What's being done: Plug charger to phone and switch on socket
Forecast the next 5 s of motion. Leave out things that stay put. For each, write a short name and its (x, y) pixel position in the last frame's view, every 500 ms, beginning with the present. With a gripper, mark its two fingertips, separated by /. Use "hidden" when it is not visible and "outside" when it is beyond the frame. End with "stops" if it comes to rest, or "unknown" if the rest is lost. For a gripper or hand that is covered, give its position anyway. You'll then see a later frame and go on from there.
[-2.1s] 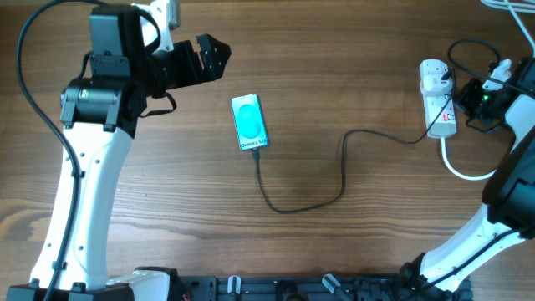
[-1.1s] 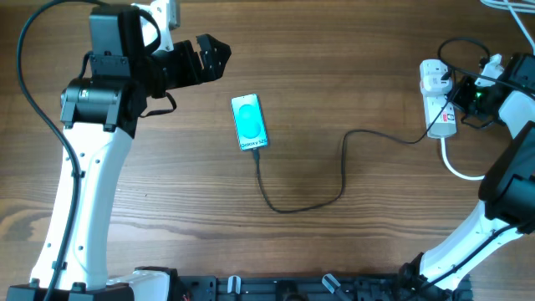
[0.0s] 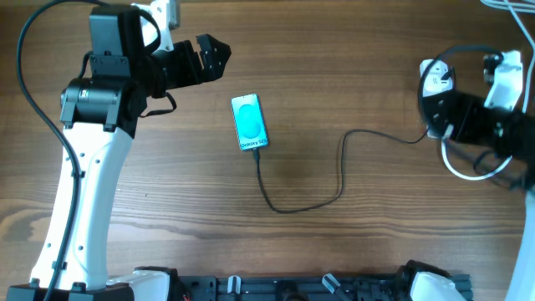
robot's left gripper: (190, 59)/(228, 51) (190, 59)/(228, 50) (190, 59)/(228, 51) (190, 59)/(228, 51) (190, 59)/(228, 50) (190, 62)/(229, 53) (153, 59)/(199, 55) (144, 142)/(189, 145) (149, 159)/(192, 160) stops
robot's right gripper: (418, 103)/(457, 109) (418, 111)/(465, 109) (404, 123)/(454, 121) (388, 154)/(431, 153) stops

